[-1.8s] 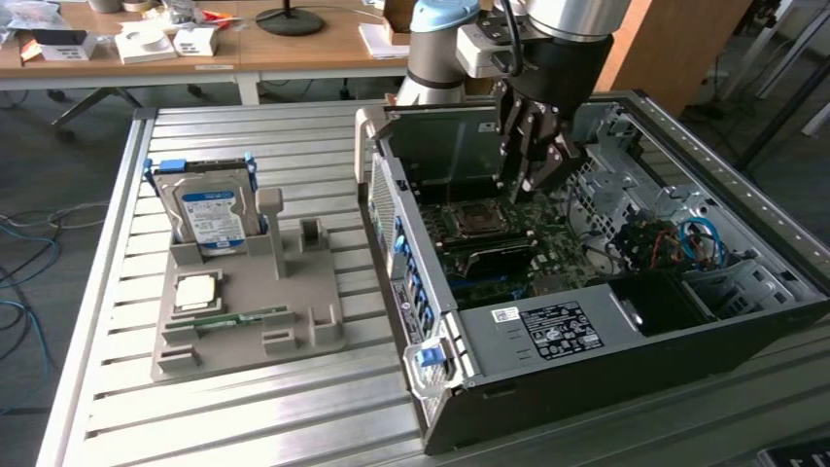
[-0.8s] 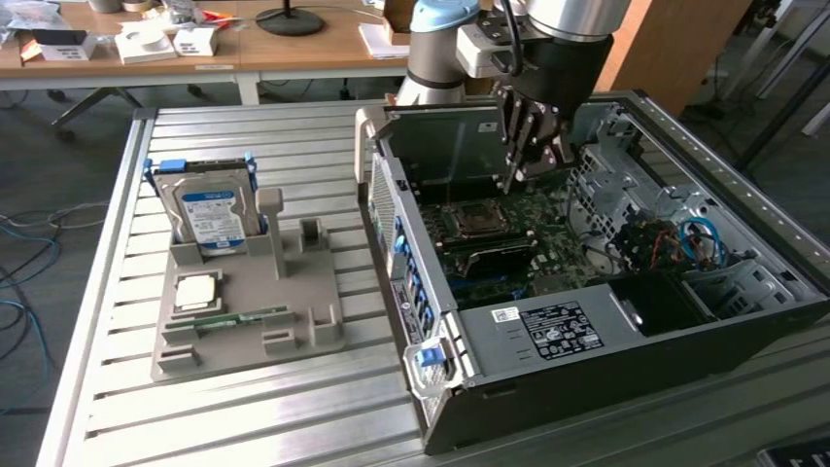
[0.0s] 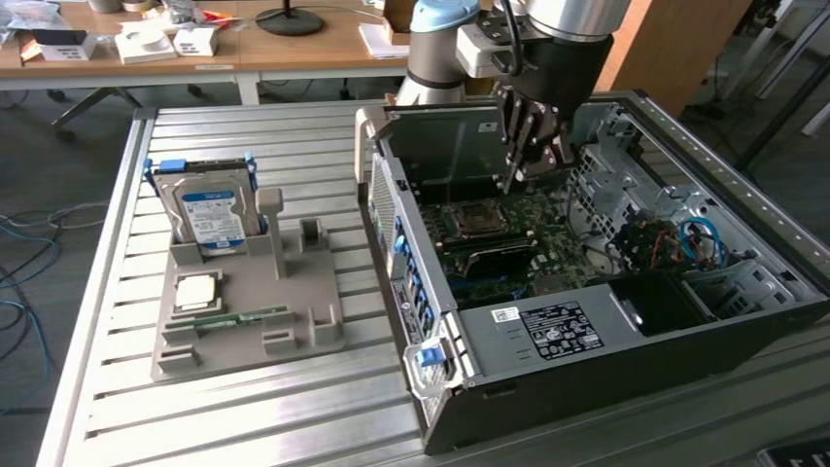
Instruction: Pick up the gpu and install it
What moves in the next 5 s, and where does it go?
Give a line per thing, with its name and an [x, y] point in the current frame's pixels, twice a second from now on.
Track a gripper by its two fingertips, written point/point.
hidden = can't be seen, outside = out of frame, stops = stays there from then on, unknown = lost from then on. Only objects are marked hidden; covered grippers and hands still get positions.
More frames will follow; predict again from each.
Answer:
gripper: [515, 188]/[515, 189] [514, 191]/[514, 192] [512, 197]/[512, 198] [510, 203]/[510, 204] [508, 208]/[508, 208] [506, 212]/[507, 212] [505, 215]/[505, 216] [503, 219]/[504, 219] [502, 223]/[502, 224] stops

